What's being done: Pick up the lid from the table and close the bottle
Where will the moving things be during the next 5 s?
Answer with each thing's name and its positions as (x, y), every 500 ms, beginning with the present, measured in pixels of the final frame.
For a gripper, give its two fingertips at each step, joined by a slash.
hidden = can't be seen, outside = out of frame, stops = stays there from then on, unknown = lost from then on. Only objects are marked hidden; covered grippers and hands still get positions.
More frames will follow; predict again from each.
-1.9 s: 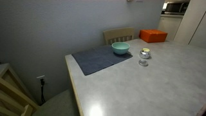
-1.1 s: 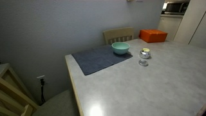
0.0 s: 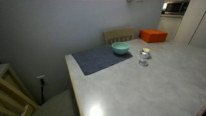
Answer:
gripper: outside outside outside outside outside outside outside outside outside (185, 12)/(178, 15) (179, 19)/(171, 21)

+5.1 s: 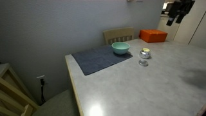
round silver lid: (143, 63) (143, 63) (143, 63) (143, 63) (143, 63) (143, 63) (143, 63) (143, 63) (144, 63) (146, 63) (147, 57)
gripper: (176, 23)/(169, 25) (172, 44)/(164, 48) (167, 42)/(160, 45) (160, 57)/(153, 61) (152, 61)/(146, 67) (148, 58)/(143, 64) (146, 60)/(139, 64) (146, 61)/(139, 66) (145, 61)/(139, 65) (146, 62)/(141, 65) (148, 56)/(144, 61)

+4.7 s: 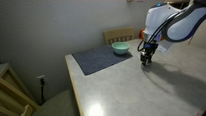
round silver lid: (147, 63) (146, 51) (147, 42) (150, 39) (153, 38) (154, 45) (154, 46) (154, 47) (150, 46) (147, 48) (146, 49)
gripper: (148, 60)/(144, 64) (148, 50)/(143, 55) (148, 35)/(143, 38) (152, 32)/(147, 33) (154, 37)/(149, 38) (156, 44)/(150, 45) (156, 46)/(151, 49) (156, 46)/(150, 48) (152, 43)/(147, 45) (148, 47)/(143, 49) (148, 47)/(143, 49)

